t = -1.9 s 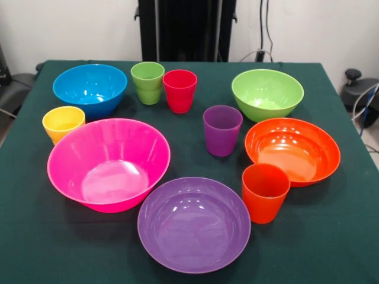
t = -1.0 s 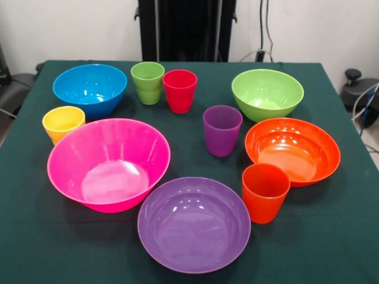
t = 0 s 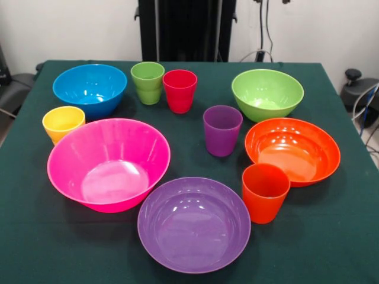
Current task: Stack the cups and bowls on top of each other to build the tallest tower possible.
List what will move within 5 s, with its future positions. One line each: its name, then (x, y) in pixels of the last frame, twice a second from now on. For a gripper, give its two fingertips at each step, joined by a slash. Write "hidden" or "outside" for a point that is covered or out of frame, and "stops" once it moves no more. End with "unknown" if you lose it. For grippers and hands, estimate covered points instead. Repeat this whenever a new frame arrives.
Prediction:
gripper: (286, 7)/(265, 6) (281, 22)/(260, 21) (272, 38)/(253, 37) (255, 53)/(237, 52) (235, 59)/(218, 58) (230, 65)/(212, 64) (235, 67)/(215, 67) (242, 77)/(221, 77) (249, 97)/(226, 97) (249, 102)/(226, 102) (239, 90)/(215, 90)

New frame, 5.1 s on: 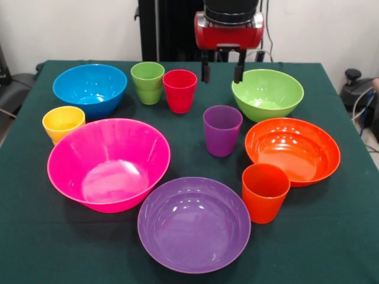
gripper: (236, 88)/(212, 87) (215, 87)/(190, 86) (205, 105)/(179, 104) (208, 118)/(184, 118) (212, 116)/(189, 117) (217, 110)/(193, 110) (227, 102)/(204, 103) (274, 96)/(251, 98) (289, 89)/(267, 92) (261, 61)/(240, 62) (235, 66)/(215, 66)

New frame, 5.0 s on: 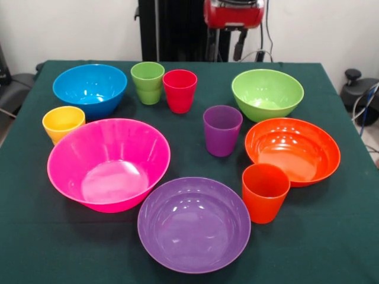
gripper: (236, 65)/(216, 65) (230, 84)/(211, 84) (239, 76)/(222, 76) (243, 68)/(226, 67) (242, 73)/(226, 72) (249, 70)/(231, 69) (257, 58)/(238, 57) (251, 70)/(233, 68) (244, 84)/(226, 82) (243, 100)/(226, 98) (243, 109)/(226, 108)

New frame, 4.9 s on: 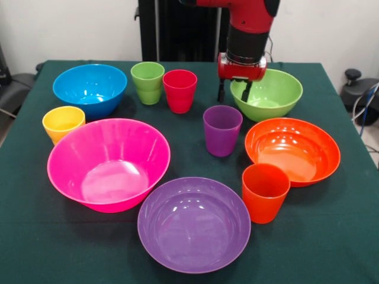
green bowl: (266, 95) (266, 95) (268, 95) (267, 96) (271, 96) (273, 95) (275, 83) (277, 43) (292, 1) (299, 0) (287, 22)
gripper: (243, 109)/(226, 107) (243, 110)/(226, 108) (245, 110)/(227, 108) (242, 109)/(233, 109) (242, 108)/(238, 108) (245, 107)/(242, 107) (247, 86)/(247, 86) (247, 42)/(247, 42) outside outside (244, 23)/(244, 23)

